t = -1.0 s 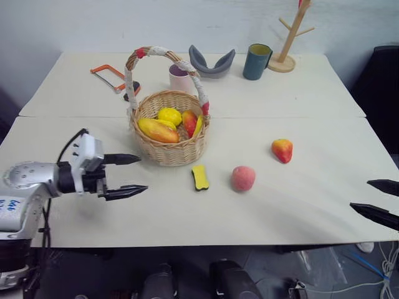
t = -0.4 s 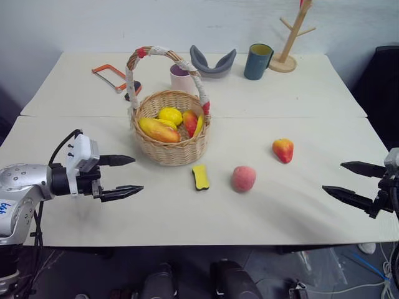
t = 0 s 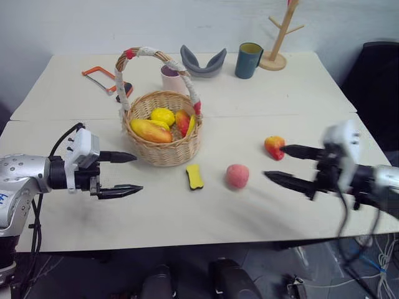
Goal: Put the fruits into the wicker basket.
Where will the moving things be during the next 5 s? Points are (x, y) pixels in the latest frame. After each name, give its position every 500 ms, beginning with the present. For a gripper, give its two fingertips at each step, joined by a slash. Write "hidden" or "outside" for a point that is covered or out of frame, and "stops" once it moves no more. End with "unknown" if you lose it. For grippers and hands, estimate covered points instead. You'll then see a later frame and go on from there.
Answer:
yellow and black sponge: (195, 177) (194, 176) (226, 175) (278, 172) (331, 169) hidden hidden hidden hidden (320, 191) (322, 193)
pink peach: (238, 176) hidden (238, 175) (239, 176) (241, 176) (240, 175) (241, 176) (241, 175) (188, 110) (176, 130) (179, 130)
left gripper: (137, 158)/(143, 187) (139, 162)/(141, 194) (148, 160)/(149, 193) (164, 154)/(165, 188) (180, 147)/(180, 183) (187, 145)/(187, 182) (187, 143)/(188, 180) (186, 141)/(188, 178) (145, 143)/(156, 171) (140, 134)/(154, 163) (162, 133)/(171, 166)
right gripper: (279, 148)/(262, 173) (212, 162)/(201, 177) (227, 167)/(216, 177) (278, 165)/(267, 171) (330, 162)/(317, 166) (309, 164)/(295, 176) (263, 157)/(246, 176) (243, 165)/(230, 181) (186, 104)/(174, 121) (171, 114)/(154, 128) (202, 118)/(186, 134)

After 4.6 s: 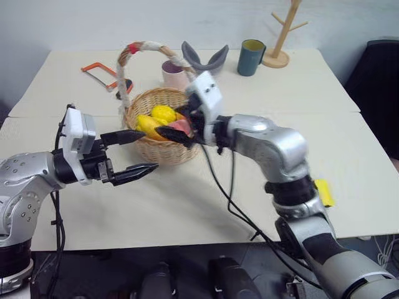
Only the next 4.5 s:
pink peach: (180, 130) (179, 130) (178, 130) (176, 130) (172, 131) hidden (174, 123) (169, 126) (191, 124) (267, 118)
red and yellow fruit: hidden hidden hidden (271, 144) (215, 129) (162, 115) (171, 119) (168, 118) (190, 115) (268, 108)
wicker basket: (163, 119) (163, 119) (162, 119) (161, 119) (160, 120) (163, 120) (158, 120) (154, 119) (179, 114) (257, 106)
left gripper: (147, 133)/(159, 164) (166, 133)/(174, 166) (185, 132)/(189, 168) (191, 130)/(194, 166) (146, 136)/(158, 163) (121, 145)/(136, 170) (129, 131)/(144, 158) (142, 125)/(155, 152) (145, 122)/(159, 149) (158, 117)/(170, 144)
right gripper: (173, 110)/(155, 129) (210, 120)/(193, 136) (246, 131)/(232, 142) (270, 138)/(258, 147) (216, 126)/(205, 136) (161, 111)/(147, 125) (170, 106)/(152, 123) (191, 90)/(172, 102) (210, 96)/(203, 102) (295, 88)/(289, 95)

